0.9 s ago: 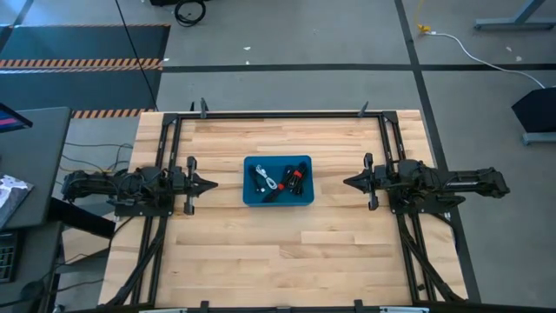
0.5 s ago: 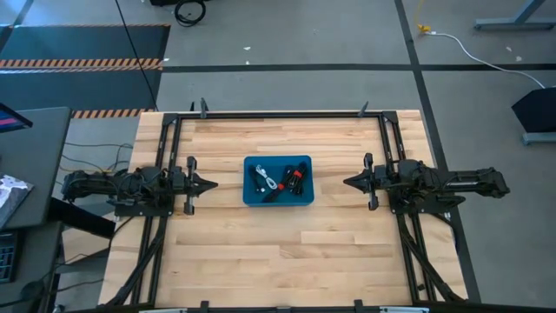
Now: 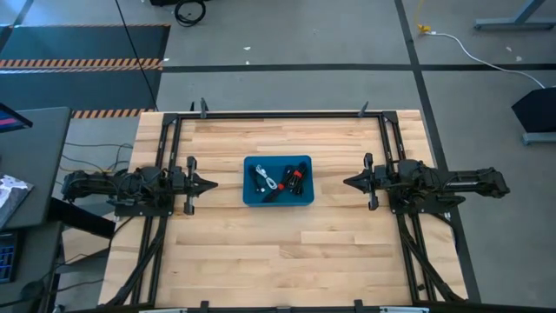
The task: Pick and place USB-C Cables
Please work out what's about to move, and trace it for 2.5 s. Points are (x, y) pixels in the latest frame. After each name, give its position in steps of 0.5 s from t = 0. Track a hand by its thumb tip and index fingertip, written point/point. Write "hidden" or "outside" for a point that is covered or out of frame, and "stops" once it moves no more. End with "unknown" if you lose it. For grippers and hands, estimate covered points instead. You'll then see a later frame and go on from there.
human hand: outside outside outside (11, 293)/(28, 287) (5, 309)/(22, 293) (5, 309)/(22, 292)

